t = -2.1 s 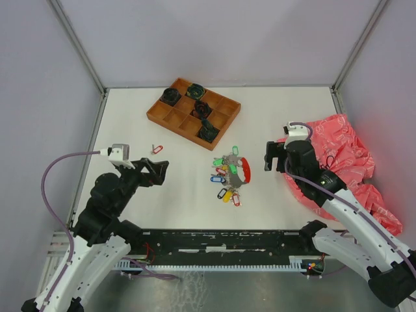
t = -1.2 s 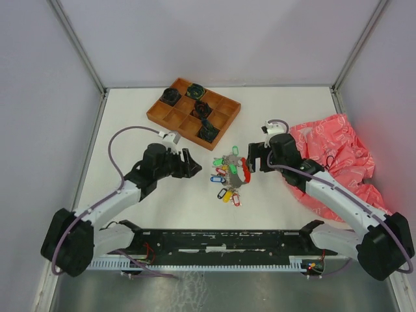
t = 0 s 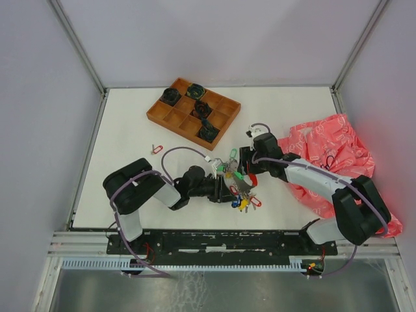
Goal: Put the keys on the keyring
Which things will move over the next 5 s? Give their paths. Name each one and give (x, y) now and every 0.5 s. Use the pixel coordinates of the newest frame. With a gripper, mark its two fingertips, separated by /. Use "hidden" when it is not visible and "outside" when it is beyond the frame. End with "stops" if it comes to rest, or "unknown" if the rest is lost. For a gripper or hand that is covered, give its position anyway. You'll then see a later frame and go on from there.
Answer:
large keyring with red handle and tagged keys: (241, 181) (241, 184) (241, 184) (239, 186) (236, 188) (235, 187) (234, 187) (228, 179) (221, 177) (216, 175) (212, 171)
robot's left gripper: (233, 197)/(236, 198) (214, 181)/(219, 181) (204, 180)/(210, 180) (198, 177)/(204, 177) (196, 179)/(202, 179) (195, 179)/(202, 180) (197, 178)/(204, 178) (200, 170)/(206, 170) (199, 159)/(205, 162) (206, 164)/(208, 167) (210, 167)/(210, 167)
robot's right gripper: (237, 170)/(249, 168) (228, 176)/(240, 172) (225, 178)/(232, 174) (224, 184)/(225, 183) (230, 183)/(242, 174) (240, 182)/(250, 176) (241, 180)/(244, 178) (235, 166)/(237, 163) (230, 163)/(232, 159) (228, 162)/(230, 158) (227, 165)/(231, 159)

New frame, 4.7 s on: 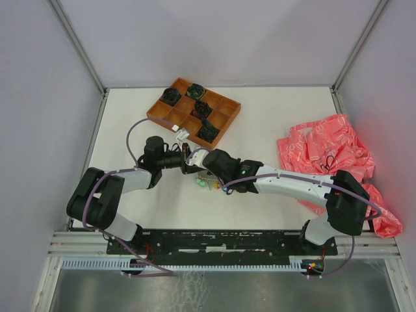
large keyring with red handle and tagged keys: (213, 175) (212, 167) (212, 163) (211, 160) (210, 157) (210, 156) (210, 156) (210, 156) (210, 157) (210, 158) (214, 170)
robot's left gripper: (209, 167)/(209, 167) (209, 163)/(209, 163) (204, 155)/(204, 155) (204, 151)/(204, 151) (202, 149)/(202, 149) (203, 150)/(203, 150) (204, 150)/(204, 150) stops
robot's right gripper: (227, 163)/(229, 159) (225, 164)/(234, 150) (222, 166)/(238, 150) (214, 169)/(223, 161) (208, 170)/(213, 166) (206, 168)/(209, 165) (206, 166)/(209, 163) (209, 164)/(209, 164) (210, 167)/(211, 166) (209, 167)/(210, 167) (216, 172)/(216, 172)

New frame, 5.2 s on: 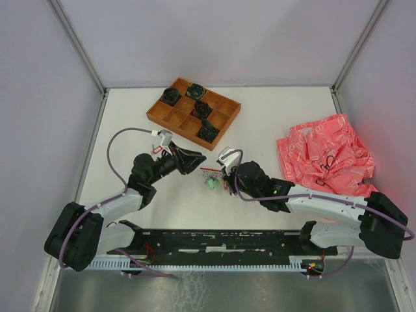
large keyring with red handle and tagged keys: (216, 177) (216, 183) (216, 184) (217, 186) (218, 188) stops
robot's left gripper: (201, 153)/(205, 156) (200, 162)/(206, 166) (214, 184)/(218, 187) (212, 183)/(218, 189) (210, 182)/(215, 192) (217, 181)/(218, 187) (218, 186)/(219, 191) (219, 188)/(219, 188) (215, 185)/(215, 185) (218, 188)/(218, 188) (219, 187)/(219, 187)
robot's right gripper: (223, 175)/(223, 175) (223, 177)/(223, 177) (223, 181)/(223, 181) (225, 187)/(225, 187) (222, 186)/(222, 186) (221, 188)/(221, 188) (221, 189)/(221, 189) (221, 189)/(221, 189) (222, 188)/(222, 183) stops

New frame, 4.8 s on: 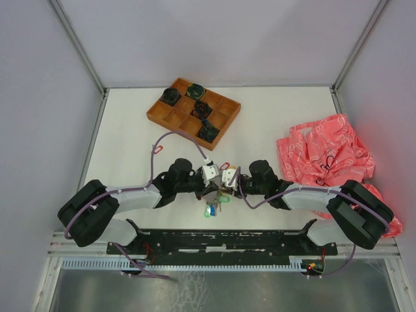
robot's left gripper: (219, 188)/(219, 188) (220, 188)/(220, 188) (219, 189)/(219, 189) (219, 190)/(219, 190) (219, 189)/(219, 189) (219, 190)/(219, 190) (211, 175)/(214, 181) (174, 149)/(185, 151) (150, 154)/(160, 152) (145, 153)/(151, 150) (153, 152)/(156, 151)
robot's right gripper: (222, 192)/(222, 185) (222, 187)/(222, 183) (221, 188)/(221, 184) (220, 188)/(220, 186) (221, 188)/(221, 186) (221, 188)/(221, 188) (221, 185)/(221, 185) stops

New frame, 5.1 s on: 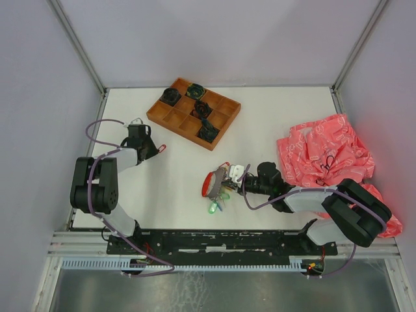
single key with red tag: (160, 150) (161, 149) (171, 154) (187, 164) (203, 173) (207, 175) (209, 175) (211, 177) (208, 179) (202, 181) (200, 182)
robot's left gripper: (155, 152)/(157, 151) (160, 148)/(166, 146) (156, 147)/(163, 144) (171, 156)/(174, 155) (199, 169)/(204, 169) (198, 175)/(204, 176) (206, 179)/(209, 179) (214, 178)/(214, 178) (208, 175)/(208, 175) (198, 182)/(198, 182) (198, 180)/(198, 180)
robot's right gripper: (221, 183)/(221, 183) (221, 184)/(221, 184) (221, 184)/(221, 184) (221, 183)/(221, 183) (223, 184)/(223, 184) (223, 189)/(223, 189) (223, 188)/(223, 188) (225, 187)/(225, 187) (227, 186)/(227, 186) stops

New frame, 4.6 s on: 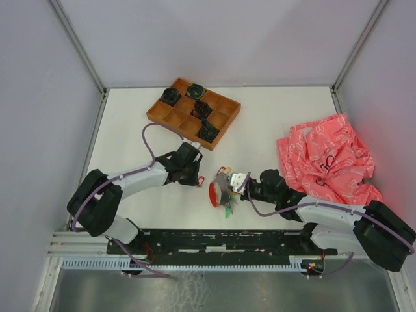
large keyring with red handle and tagged keys: (222, 192) (221, 192) (221, 192) (221, 192) (225, 192) (227, 188) (227, 185) (227, 186) (226, 189) stops
single key with red tag: (200, 182) (201, 182) (201, 181) (201, 181) (201, 181) (208, 184) (215, 187) (216, 187) (219, 189) stops
robot's left gripper: (197, 183)/(197, 183) (197, 182)/(198, 182) (192, 180)/(202, 181) (194, 176)/(203, 178) (198, 179)/(201, 180) (226, 183)/(229, 184) (207, 162)/(215, 166) (219, 171)/(223, 177) (224, 178)/(226, 184) (227, 183)/(228, 187) (229, 181)/(230, 184)
robot's right gripper: (228, 187)/(228, 187) (228, 188)/(228, 188) (228, 189)/(228, 189) (227, 188)/(227, 188) (229, 185)/(229, 185) (236, 177)/(236, 177) (231, 171)/(231, 171) (230, 176)/(230, 176) (231, 182)/(231, 182) stops

